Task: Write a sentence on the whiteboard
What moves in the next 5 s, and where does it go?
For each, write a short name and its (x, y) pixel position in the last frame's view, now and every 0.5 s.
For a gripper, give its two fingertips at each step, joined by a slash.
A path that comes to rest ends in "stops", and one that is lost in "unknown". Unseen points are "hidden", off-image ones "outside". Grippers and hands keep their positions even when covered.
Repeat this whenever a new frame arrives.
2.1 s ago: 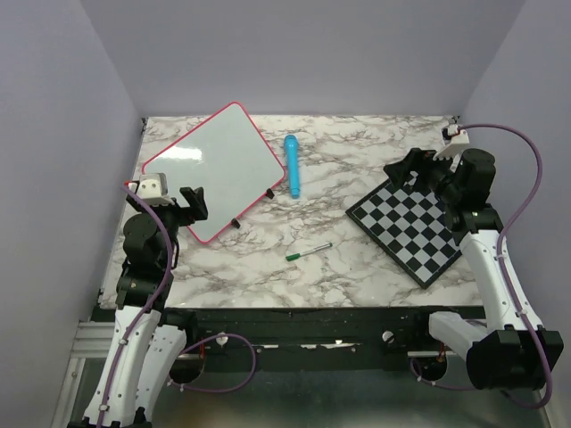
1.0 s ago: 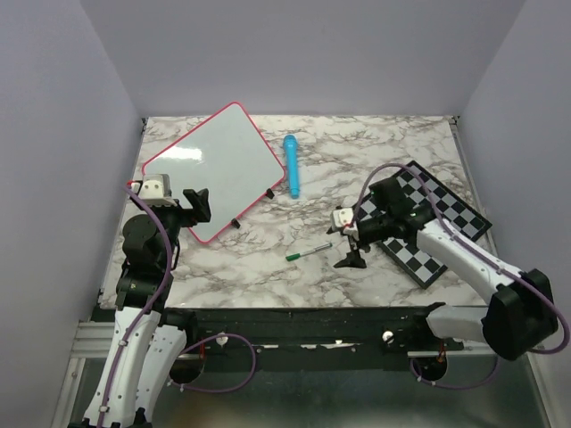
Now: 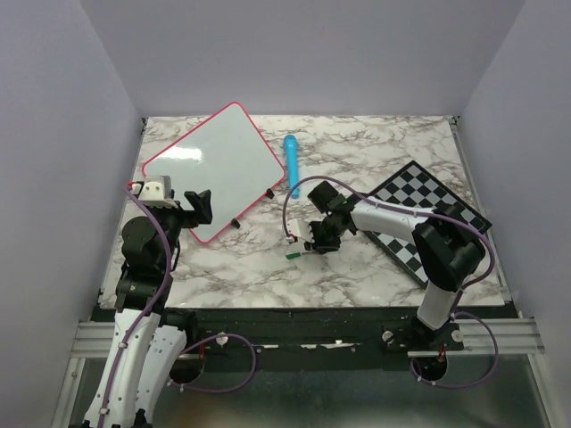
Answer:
white marker pen: (311, 251) (316, 251) (319, 250) (318, 248) (318, 248) (317, 248) (317, 248) (311, 245) (310, 237) (315, 241) (319, 238)
green marker cap: (293, 256) (297, 255) (301, 253) (299, 251) (299, 250) (298, 249) (298, 249) (292, 247) (290, 242) (294, 246) (297, 243)
robot's left gripper: (175, 189)/(208, 189) (197, 200)/(224, 198) (249, 239)/(267, 236) (270, 248)/(285, 245) (288, 252)/(300, 250) (298, 249)/(305, 248) (304, 249)/(305, 249) (297, 248)/(298, 248) (290, 237)/(291, 239) (297, 247)/(297, 249) (301, 242)/(301, 244)
robot's right gripper: (321, 253)/(319, 246) (327, 254)/(327, 252) (329, 249)/(329, 247) (326, 246)/(326, 244) (324, 246)/(324, 244) (323, 246)/(323, 244) (324, 247)/(324, 245) (331, 247)/(329, 217) (339, 247)/(338, 213) (331, 259)/(324, 233) (325, 254)/(318, 240)

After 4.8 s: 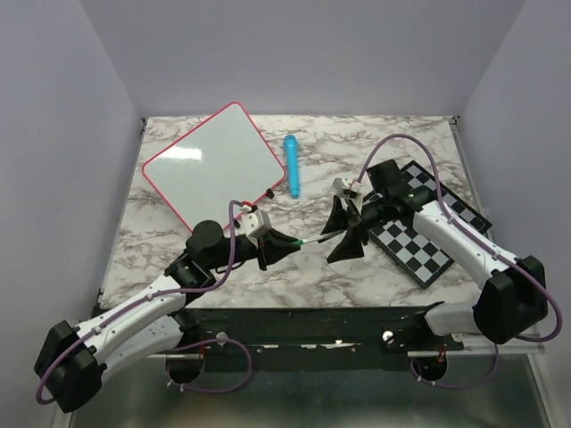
white marker pen: (319, 238) (319, 239) (319, 239) (320, 239) (322, 238) (325, 234) (351, 210) (363, 199) stops
green marker cap: (297, 243) (298, 244) (298, 244) (298, 245) (289, 243) (269, 240) (292, 251) (314, 248) (317, 242) stops
robot's left gripper: (300, 242)/(301, 244) (301, 244)/(302, 246) (301, 243)/(301, 245) (301, 243)/(302, 245) (301, 245)/(302, 247) (271, 239)/(272, 241) (298, 256)/(299, 258) (313, 247)/(315, 248) (312, 234)/(326, 241) (271, 201)/(296, 208) (213, 211)/(238, 206)
robot's right gripper: (327, 259)/(318, 240) (322, 250)/(317, 240) (320, 247)/(316, 239) (319, 247)/(316, 240) (318, 245)/(317, 243) (328, 239)/(328, 237) (359, 207)/(360, 205) (367, 201)/(368, 199) stops

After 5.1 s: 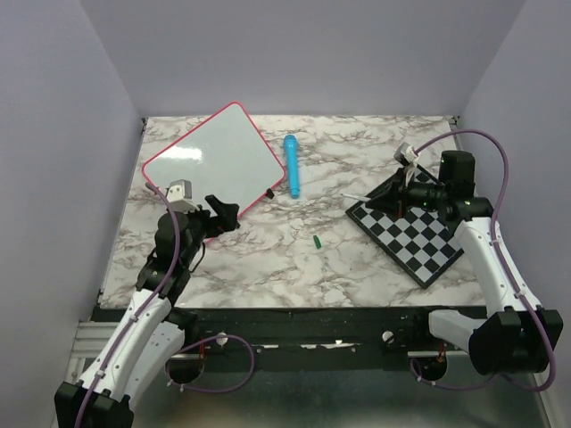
red-framed whiteboard: (216, 171) (216, 171) (216, 171) (216, 171) (218, 169) (216, 157) (215, 139) (255, 149) (275, 171) (288, 184) (293, 191)
white marker pen: (363, 199) (361, 201) (359, 204) (359, 205) (359, 205) (359, 205) (360, 207) (360, 214) (360, 225) stops
robot's left gripper: (210, 209)/(235, 204) (170, 208)/(195, 197) (156, 204)/(177, 193) (169, 192)/(180, 187) (182, 184)/(183, 184) (181, 173)/(181, 173) (183, 157)/(183, 157) (225, 172)/(225, 172) (242, 191)/(242, 191) (248, 195)/(248, 195) (252, 201)/(252, 201)
robot's right gripper: (367, 202)/(368, 200) (365, 204)/(366, 203) (364, 207)/(364, 205) (364, 208)/(364, 206) (364, 208)/(364, 206) (364, 209)/(364, 207) (364, 209)/(364, 208) (366, 212)/(366, 210) (366, 225)/(366, 223) (366, 230)/(366, 228) (366, 230)/(366, 228)

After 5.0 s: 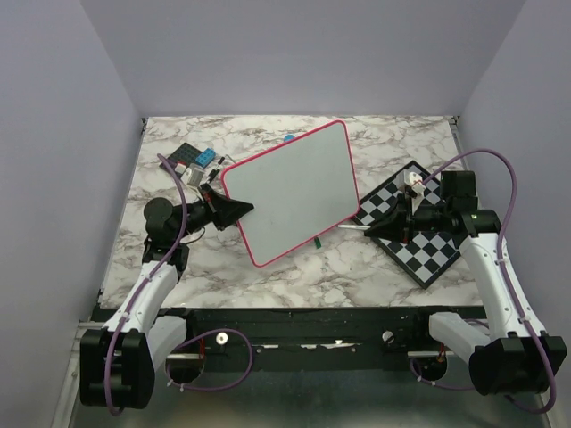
red-framed whiteboard: (294, 192) (299, 195) (302, 198) (306, 199) (325, 201) stops
white marker pen: (360, 227) (358, 229) (358, 229) (358, 229) (357, 228) (339, 208) (324, 192) (321, 190) (318, 189) (313, 190) (311, 187)
robot's left gripper: (252, 202)/(252, 202) (256, 203)/(256, 203) (258, 205)/(258, 205) (262, 200)/(262, 200) (280, 198)/(280, 198) stops
robot's right gripper: (365, 230)/(366, 228) (365, 231)/(365, 230) (365, 231)/(365, 229) (365, 232)/(365, 230) (365, 232)/(365, 230) (345, 215)/(345, 213) (330, 195)/(330, 194) (328, 192)/(328, 190) (325, 192)/(325, 190) (320, 191)/(320, 190) (317, 190)/(317, 188)

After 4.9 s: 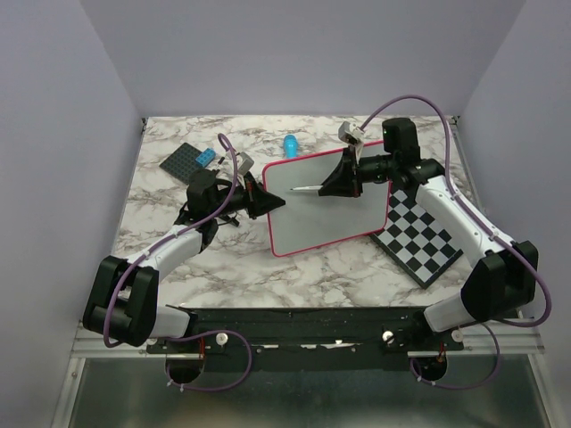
white marker pen: (312, 188) (309, 183) (309, 182) (309, 182) (314, 178) (317, 176) (315, 177) (316, 188) (317, 185) stops
robot's right gripper: (318, 191)/(319, 189) (314, 185)/(314, 184) (314, 184)/(314, 183) (314, 184)/(314, 182) (319, 180)/(320, 178) (323, 180)/(323, 178) (320, 180)/(320, 179) (321, 189)/(321, 188) (322, 189)/(322, 188) (322, 186)/(323, 185) (325, 184)/(325, 183)

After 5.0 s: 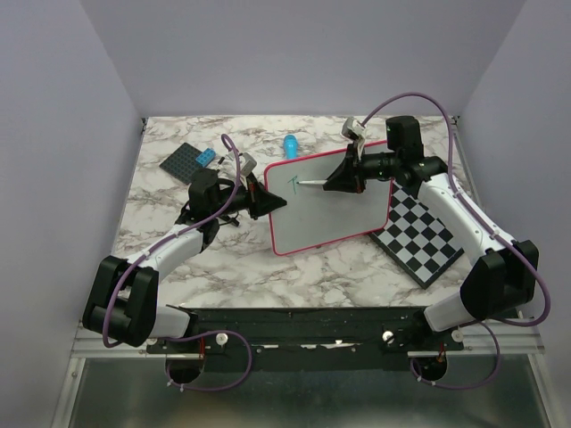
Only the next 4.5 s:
white marker pen: (319, 183) (325, 182) (323, 189) (320, 181) (328, 179) (331, 180) (333, 180) (333, 180) (333, 181) (334, 176)
robot's right gripper: (325, 184)/(325, 183) (331, 184)/(331, 183) (328, 192)/(328, 191) (325, 183)/(326, 181) (333, 185)/(333, 184) (338, 184)/(339, 182) (339, 184)/(339, 182) (339, 184)/(339, 182) (339, 184)/(339, 182) (341, 179)/(341, 177)

